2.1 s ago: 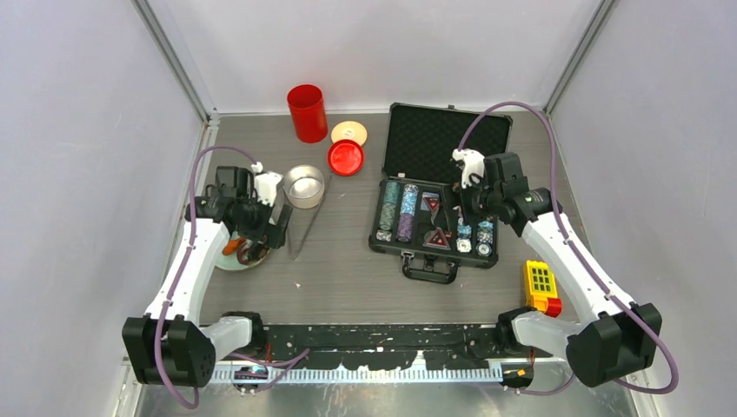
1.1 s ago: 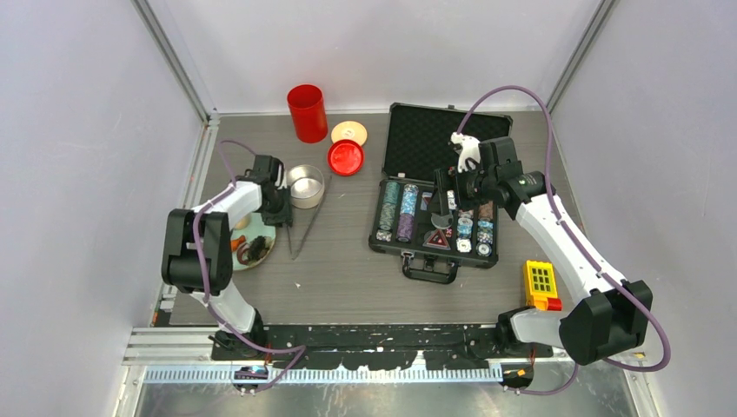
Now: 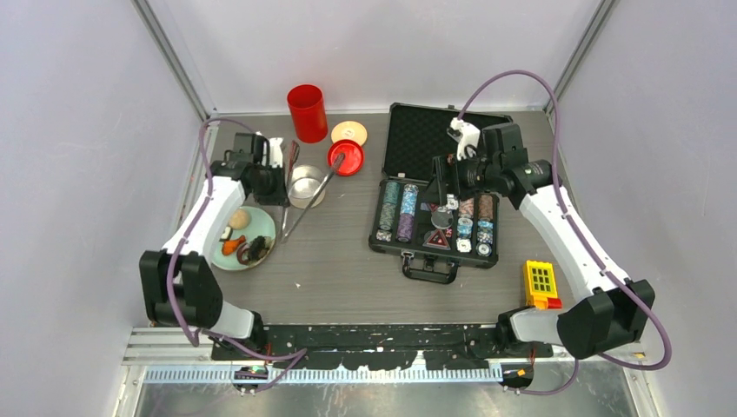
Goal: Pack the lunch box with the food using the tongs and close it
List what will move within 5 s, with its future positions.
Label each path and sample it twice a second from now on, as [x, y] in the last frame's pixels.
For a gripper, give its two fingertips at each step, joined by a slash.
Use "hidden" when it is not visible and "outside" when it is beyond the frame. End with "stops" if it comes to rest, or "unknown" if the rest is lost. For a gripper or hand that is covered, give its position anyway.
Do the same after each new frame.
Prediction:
metal tongs: [303, 191] [316, 158] [331, 149] [337, 148] [343, 145] [353, 122] [350, 121] [345, 125] [340, 130] [340, 133] [340, 136]
robot's left gripper: [287, 203]/[288, 203] [310, 174]/[311, 174] [330, 169]/[331, 169] [337, 170]/[337, 170] [338, 175]/[343, 171] [330, 160]/[331, 144] [341, 171]/[335, 156] [350, 177]/[345, 166] stops
robot's right gripper: [421, 199]/[444, 191] [391, 179]/[403, 174] [352, 136]/[354, 143] [339, 139]/[340, 142] [340, 135]/[340, 135] [351, 108]/[351, 108] [349, 107]/[349, 107] [340, 112]/[340, 113] [337, 117]/[337, 118] stops

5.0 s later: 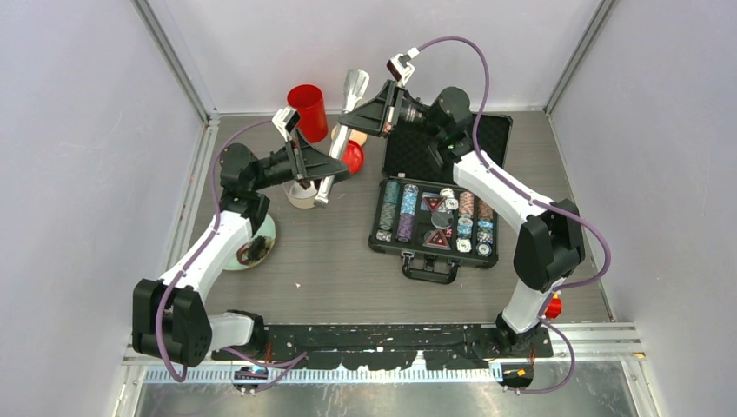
metal tongs: [340, 136] [338, 138] [331, 139] [313, 150] [282, 180] [256, 208] [233, 224] [215, 232] [212, 235] [213, 237] [209, 232]
robot's left gripper: [350, 172]/[347, 164] [350, 169]/[347, 161] [343, 164]/[342, 159] [321, 160]/[325, 159] [277, 200]/[285, 202] [242, 225]/[256, 231] [210, 245]/[227, 249] [197, 251]/[213, 253] stops
robot's right gripper: [337, 122]/[337, 123] [335, 124]/[335, 125] [339, 122]/[340, 126] [376, 111]/[383, 116] [396, 169]/[413, 166] [418, 205]/[437, 195] [424, 219]/[443, 208] [425, 221]/[443, 210] stops

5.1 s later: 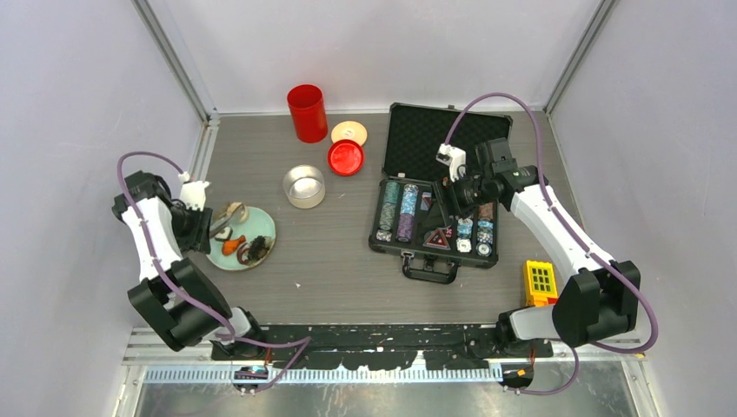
metal tongs: [208, 232] [227, 210] [256, 196] [270, 194] [282, 194] [285, 193] [263, 195] [228, 203] [213, 232] [205, 246] [202, 245]
round beige bun: [236, 213] [258, 189] [289, 179] [301, 179] [310, 183] stops
robot's left gripper: [197, 249]/[209, 250] [214, 227]/[225, 230] [249, 210]/[258, 213] [261, 206]/[269, 209] [271, 207]/[280, 211] [269, 208]/[283, 213] [262, 193]/[277, 199] [213, 217]/[230, 221] [194, 253]/[211, 256] [184, 260]/[202, 264] [183, 259]/[200, 262]

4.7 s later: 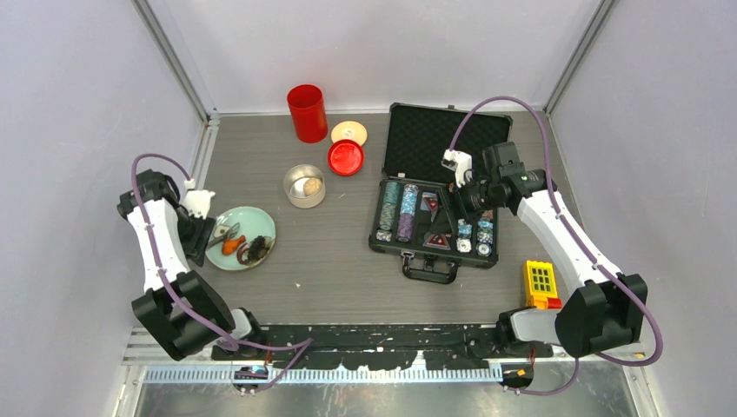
metal tongs: [204, 245] [200, 243] [199, 237] [223, 215] [258, 192] [272, 192] [270, 190] [251, 198] [213, 231] [204, 248] [205, 252]
black and white sushi roll: [222, 233] [223, 230] [223, 222] [252, 200] [289, 181] [300, 186] stops
robot's left gripper: [185, 260]/[202, 263] [182, 258]/[199, 261] [184, 255]/[197, 257] [206, 225]/[218, 229] [251, 203]/[260, 208] [255, 199]/[265, 205] [253, 198]/[266, 206] [231, 201]/[247, 207] [193, 252]/[207, 255] [180, 272]/[194, 276] [180, 274]/[193, 278]

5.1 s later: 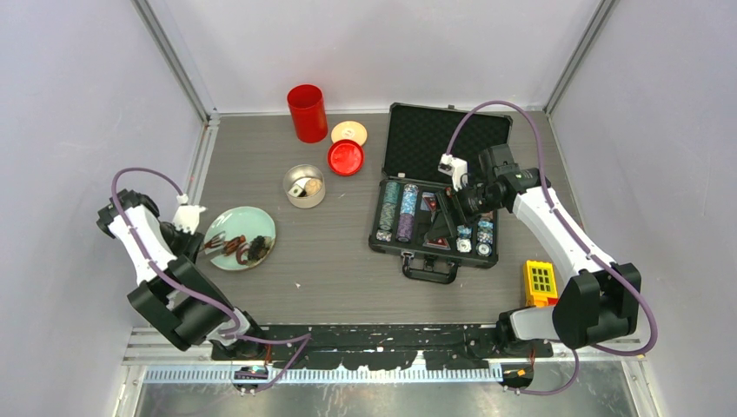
metal tongs: [205, 252] [200, 250] [199, 239] [216, 199] [242, 148] [268, 114] [280, 112] [284, 112] [270, 138] [250, 174] [238, 223]
orange chicken drumstick: [233, 245] [228, 243] [228, 228] [248, 183] [269, 130] [289, 95] hidden hidden hidden hidden hidden
robot's left gripper: [179, 274]/[192, 278] [182, 271]/[194, 274] [184, 257]/[194, 260] [206, 213]/[215, 216] [236, 150]/[245, 153] [264, 131]/[272, 132] [275, 129]/[284, 130] [274, 126]/[287, 129] [267, 133]/[280, 136] [239, 178]/[252, 182] [219, 244]/[231, 249]
robot's right gripper: [429, 236]/[445, 226] [429, 236]/[445, 226] [429, 236]/[445, 225] [430, 235]/[447, 224] [441, 225]/[462, 213] [452, 215]/[474, 206] [453, 214]/[476, 205] [452, 214]/[475, 205] [450, 215]/[472, 206] stops

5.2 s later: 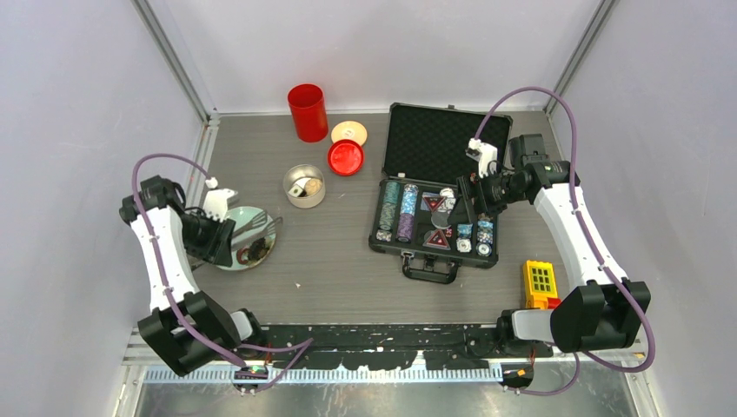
metal tongs: [236, 240] [232, 248] [226, 247] [228, 250] [226, 249] [222, 242] [221, 237] [220, 232] [220, 232] [223, 237] [223, 243]
black spiky food piece: [257, 247] [257, 247] [257, 247] [257, 246] [255, 244] [255, 238] [257, 231] [258, 223] [257, 225] [254, 235] [254, 235]
robot's left gripper: [219, 257]/[231, 262] [213, 267]/[224, 271] [208, 265]/[219, 268] [211, 269]/[222, 273] [212, 267]/[221, 270] [210, 260]/[219, 263] [210, 253]/[218, 255] [211, 250]/[219, 252] [211, 250]/[219, 251] [212, 258]/[224, 259] [211, 263]/[221, 265]

